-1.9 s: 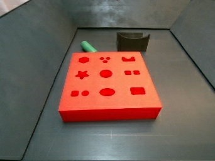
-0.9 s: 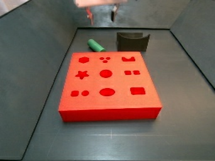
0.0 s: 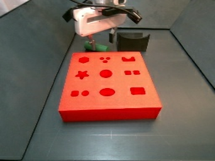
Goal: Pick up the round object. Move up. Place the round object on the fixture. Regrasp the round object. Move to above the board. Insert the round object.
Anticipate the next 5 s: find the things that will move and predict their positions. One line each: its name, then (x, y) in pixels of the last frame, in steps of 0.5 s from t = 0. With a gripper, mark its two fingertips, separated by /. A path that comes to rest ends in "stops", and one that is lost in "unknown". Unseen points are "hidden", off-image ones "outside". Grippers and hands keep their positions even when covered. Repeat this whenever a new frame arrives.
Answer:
green cylinder: (97, 47) (96, 47) (96, 47) (96, 45) (96, 44) (96, 41) (95, 28) (95, 16) (95, 2) (104, 1) (114, 0)
gripper: (112, 44)/(96, 50) (105, 42)/(89, 48) (101, 50)/(94, 53) (101, 50)/(94, 52) (100, 50)/(93, 53) (100, 44)/(92, 46) (100, 34)/(92, 36) (100, 21)/(91, 23) (99, 6)/(90, 8) (110, 4)/(100, 5) (119, 3)/(109, 4)

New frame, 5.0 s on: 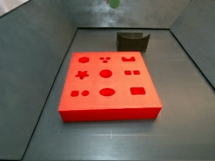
green cylinder: (114, 0) (123, 0) (132, 0) (136, 0) (136, 0) (135, 12) (135, 28) (133, 35) stops
gripper: (119, 3)/(109, 4) (127, 3)/(117, 3) (137, 4)/(126, 5) (143, 5)/(132, 5) (143, 4)/(132, 5) (140, 18)/(131, 18) (139, 35)/(130, 35) (145, 38)/(125, 37) (148, 23)/(127, 23) (152, 11)/(129, 10) (155, 1)/outside

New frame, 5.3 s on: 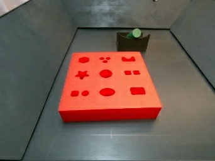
green cylinder: (133, 35) (133, 35) (133, 35) (133, 35) (133, 35) (133, 35) (133, 35) (132, 35) (132, 30) (132, 19) (132, 8)
gripper: (154, 1)/outside (153, 1)/outside outside outside outside outside (144, 15)/(123, 15) (142, 28)/(122, 29) (138, 36)/(126, 36) (137, 24)/(128, 23) (136, 6)/(127, 4)

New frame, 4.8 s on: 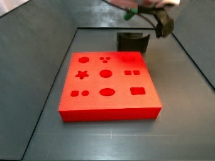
green cylinder: (132, 12) (131, 2) hidden hidden hidden hidden hidden (101, 2) (100, 11) (101, 11) (102, 10)
gripper: (136, 14)/(127, 12) outside outside outside outside outside outside outside (111, 0)/outside (112, 0)/outside outside

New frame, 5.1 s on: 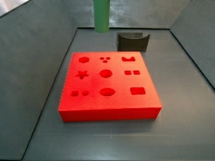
green cylinder: (102, 10) (102, 9) (107, 21) (113, 32) (117, 42) (115, 46) (113, 49) (111, 52) (110, 54) (109, 57) (108, 56)
gripper: outside outside (111, 2)/(93, 2) (118, 19)/(101, 20) (127, 39)/(111, 40) (124, 43)/(108, 44) (122, 47)/(107, 48) (118, 48)/(103, 48) (116, 53)/(101, 53) (116, 55)/(102, 54) (120, 55)/(106, 55)

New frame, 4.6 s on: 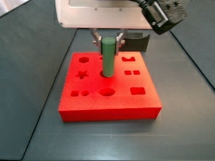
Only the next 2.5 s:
green cylinder: (109, 57) (108, 56) (107, 55) (107, 58) (105, 63) (110, 72)
gripper: (117, 54)/(102, 54) (119, 55)/(104, 55) (116, 52)/(102, 52) (116, 53)/(101, 53) (113, 60)/(100, 59) (118, 68)/(104, 67)

